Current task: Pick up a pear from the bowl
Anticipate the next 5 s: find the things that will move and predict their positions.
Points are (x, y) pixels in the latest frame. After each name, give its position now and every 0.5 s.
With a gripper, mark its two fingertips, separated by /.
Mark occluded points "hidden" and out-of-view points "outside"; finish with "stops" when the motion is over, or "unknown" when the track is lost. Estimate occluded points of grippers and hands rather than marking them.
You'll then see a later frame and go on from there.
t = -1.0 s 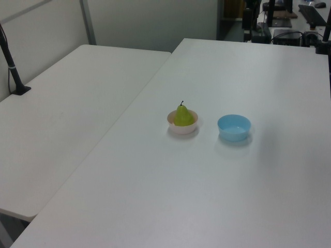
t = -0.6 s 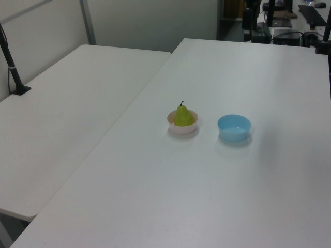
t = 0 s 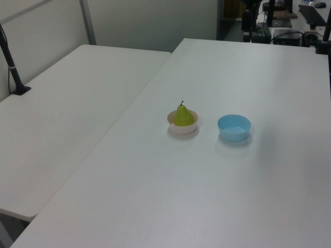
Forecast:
green pear: (183, 117) (183, 117) (183, 117) (183, 117) (183, 117) (183, 117) (182, 118) (181, 110) (184, 92) (192, 71) (199, 72)
gripper: (252, 32)/(247, 42) (240, 38)/(236, 48) (217, 63)/(214, 74) (201, 87)/(197, 99) (192, 100)/(188, 113) (187, 112)/(184, 124) (184, 118)/(181, 128) (182, 115)/(180, 125) (186, 92)/(183, 101) (195, 70)/(191, 78) (203, 70)/(199, 79)

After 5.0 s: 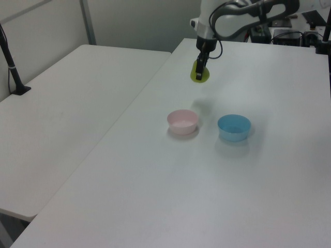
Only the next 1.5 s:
green pear: (200, 72) (195, 88) (195, 91) (195, 92)
gripper: (203, 71)/(199, 79) (197, 87)/(194, 95) (197, 86)/(193, 98) (201, 68)/(197, 80)

